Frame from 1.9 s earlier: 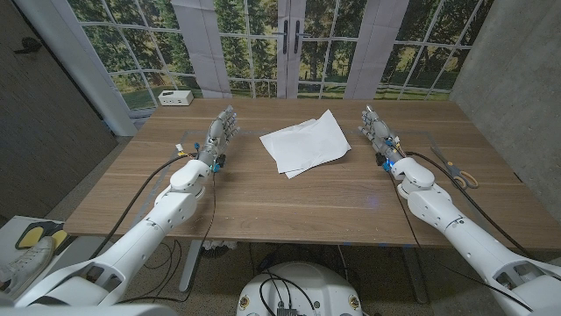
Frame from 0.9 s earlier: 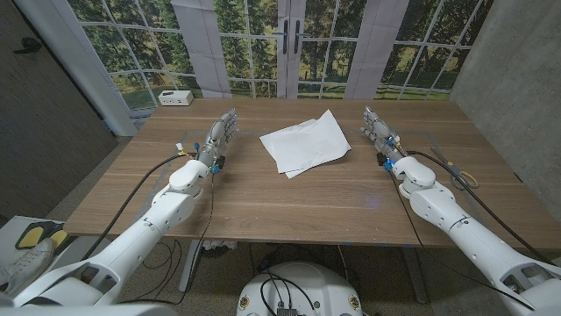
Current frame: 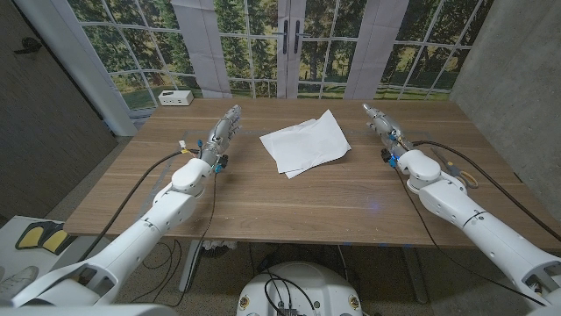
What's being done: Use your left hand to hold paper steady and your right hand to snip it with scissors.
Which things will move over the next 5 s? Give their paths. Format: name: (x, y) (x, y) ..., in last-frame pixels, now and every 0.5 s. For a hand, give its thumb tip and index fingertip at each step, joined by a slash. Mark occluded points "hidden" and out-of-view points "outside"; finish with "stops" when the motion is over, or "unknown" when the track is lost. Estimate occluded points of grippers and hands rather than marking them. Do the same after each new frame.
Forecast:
right robot hand: (364, 104)/(368, 110) (366, 105)/(373, 105) (365, 107)/(376, 104) (365, 111)/(380, 104) (368, 115)/(385, 107) (371, 119)/(389, 108) (377, 122)/(394, 110) (384, 123)/(400, 111) (390, 124)/(406, 112) (396, 126)/(412, 115) (401, 129)/(418, 118)

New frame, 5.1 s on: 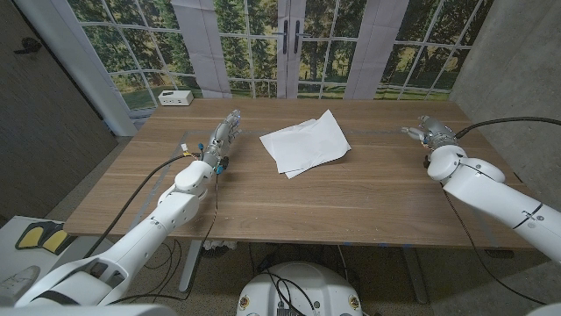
right robot hand: (402, 129)/(419, 118) (407, 131)/(424, 122) (411, 133)/(428, 126) (415, 135)/(433, 129) (418, 136)/(437, 130) (421, 139)/(438, 133) (424, 141)/(442, 136) (429, 143)/(446, 139) (432, 145)/(448, 141) (434, 148)/(451, 145) (438, 152)/(454, 149)

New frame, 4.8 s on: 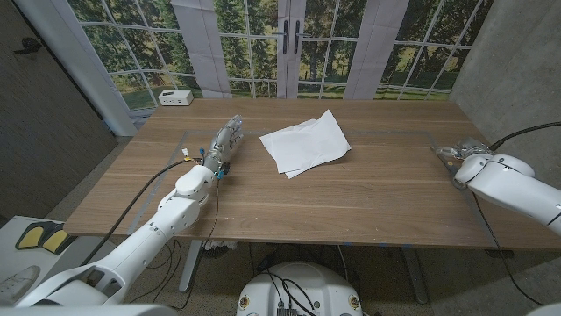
right robot hand: (437, 151)/(453, 147) (440, 154)/(456, 150) (443, 156)/(457, 152) (444, 158)/(458, 155) (444, 160)/(458, 156) (443, 162)/(458, 157) (443, 163)/(458, 158) (443, 165)/(457, 158) (442, 167)/(455, 158) stops

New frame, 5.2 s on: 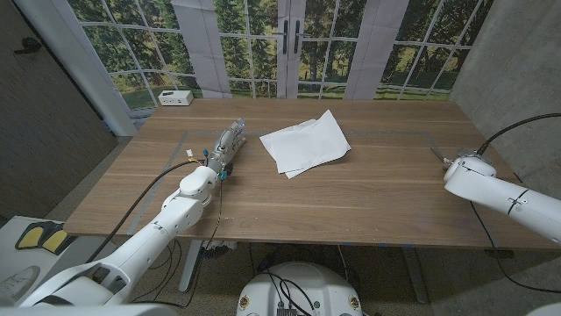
grey and orange scissors: (457, 171) (457, 171) (456, 172) (455, 172) (453, 171) (452, 167) (451, 162) (450, 158) (449, 157) (447, 156) (443, 153)
right robot hand: (444, 166)/(452, 162) (444, 166)/(453, 162) (442, 167)/(452, 163) (441, 168)/(452, 163) (441, 168)/(451, 163) (443, 166)/(452, 160) (445, 162)/(452, 155) (445, 159)/(451, 151) (444, 156)/(450, 147) (441, 153)/(449, 145) (438, 149)/(447, 143)

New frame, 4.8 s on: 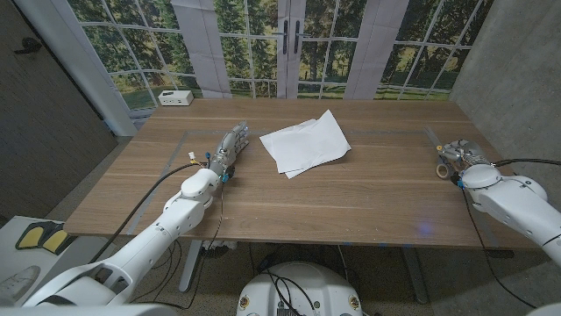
grey and orange scissors: (444, 155) (442, 150) (438, 145) (434, 140) (431, 136) (428, 132) (423, 126) (417, 120) (407, 115) (399, 109) (391, 106)
left robot hand: (245, 122)/(247, 127) (246, 122)/(249, 128) (247, 122)/(250, 128) (249, 122)/(251, 128) (250, 122)/(251, 127) (251, 121)/(253, 126) (254, 115)/(256, 121) (259, 110)/(259, 116) (270, 110)/(264, 113) (280, 110)/(271, 108) (290, 108)/(280, 102)
right robot hand: (439, 152)/(448, 145) (437, 145)/(446, 140) (434, 141)/(443, 136) (430, 137)/(440, 132) (427, 133)/(437, 129) (423, 130)/(434, 126) (420, 125)/(430, 120) (414, 119)/(424, 115) (404, 113)/(415, 111) (396, 108)/(407, 105) (388, 104)/(399, 101)

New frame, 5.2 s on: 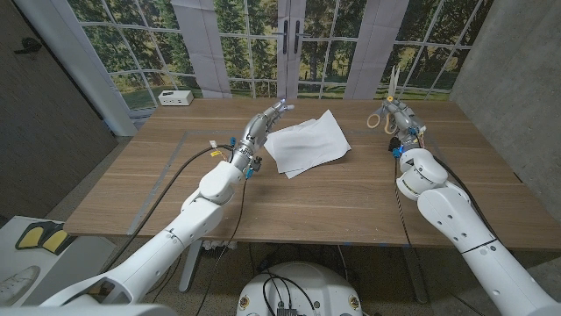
grey and orange scissors: (387, 104) (382, 102) (377, 101) (373, 102) (370, 102) (367, 102) (366, 101) (363, 100) (358, 100) (354, 99) (352, 99)
left robot hand: (294, 107)/(284, 100) (302, 103)/(291, 96) (309, 105)/(299, 97) (316, 107)/(305, 98) (320, 113)/(314, 104) (324, 121)/(324, 111) (329, 123)/(328, 111) (331, 124)/(330, 111) (335, 127)/(333, 114) (338, 130)/(335, 116) (339, 131)/(337, 117)
right robot hand: (385, 103)/(395, 100) (380, 100)/(391, 97) (374, 99)/(386, 97) (371, 99)/(382, 97) (368, 99)/(379, 97) (365, 99)/(376, 97) (363, 98)/(375, 97) (361, 98)/(373, 96) (355, 98)/(367, 96) (351, 97)/(363, 96) (350, 97)/(362, 96)

